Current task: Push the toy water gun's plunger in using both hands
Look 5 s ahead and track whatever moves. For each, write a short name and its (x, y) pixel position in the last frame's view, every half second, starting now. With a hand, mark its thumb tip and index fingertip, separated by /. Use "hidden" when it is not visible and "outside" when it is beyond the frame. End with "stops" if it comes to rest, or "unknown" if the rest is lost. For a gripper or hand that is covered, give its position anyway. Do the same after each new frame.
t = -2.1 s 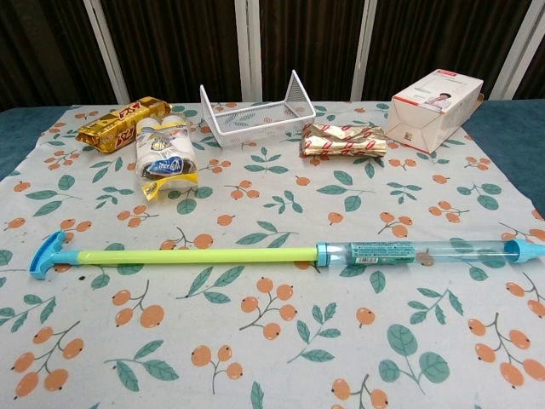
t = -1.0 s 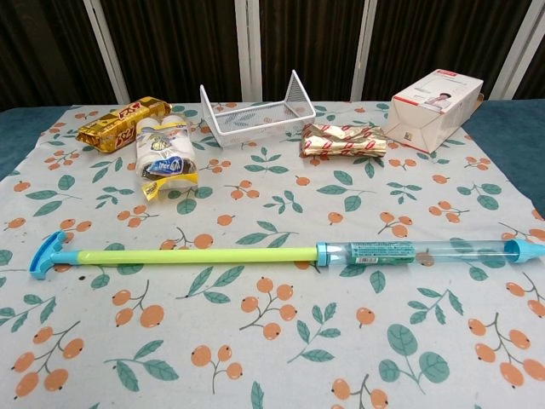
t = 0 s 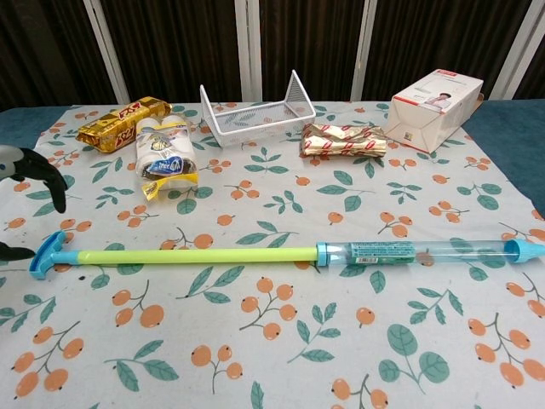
blue and green toy water gun: (290, 254) (290, 254) (290, 254) (290, 254) (291, 254) (300, 253) (309, 248) (306, 246) (304, 244) (301, 243) (298, 242)
left robot hand: (34, 254)/(61, 211) (61, 257)/(77, 226) (70, 264)/(79, 239) (69, 266)/(77, 244) (71, 268)/(78, 250) (76, 259)/(80, 244) (78, 246)/(81, 230) (71, 240)/(75, 224) (69, 235)/(74, 219) (67, 233)/(71, 217) (64, 231)/(68, 216)
right robot hand: outside outside outside outside outside outside outside outside (543, 254)/(512, 204) (539, 263)/(508, 218) (528, 274)/(508, 239)

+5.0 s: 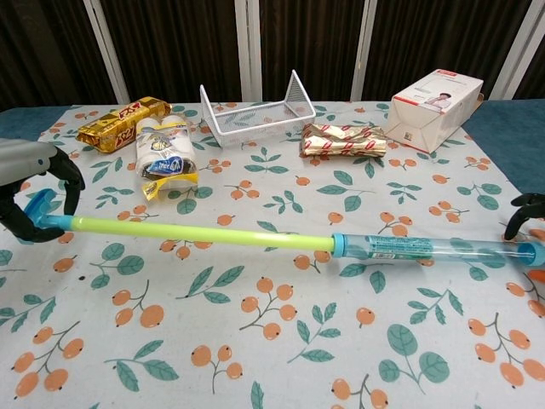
blue and green toy water gun: (298, 242) (295, 246) (297, 237) (302, 230) (306, 226) (310, 224) (314, 223) (318, 225) (307, 265) stops
left robot hand: (64, 231)/(68, 216) (60, 234)/(64, 219) (62, 231)/(66, 216) (89, 232)/(94, 215) (121, 232)/(126, 215) (146, 230)/(150, 213) (163, 230)/(167, 212) (169, 233)/(174, 215) (163, 249)/(186, 199) (82, 225)/(112, 166) outside
right robot hand: (528, 274)/(508, 239) (515, 275)/(505, 254) (519, 262)/(512, 244) (502, 251)/(496, 231) (481, 245)/(475, 224) (465, 242)/(459, 221) (454, 241)/(448, 219) (454, 243)/(448, 221) (463, 246)/(432, 167) (530, 233)/(503, 153) outside

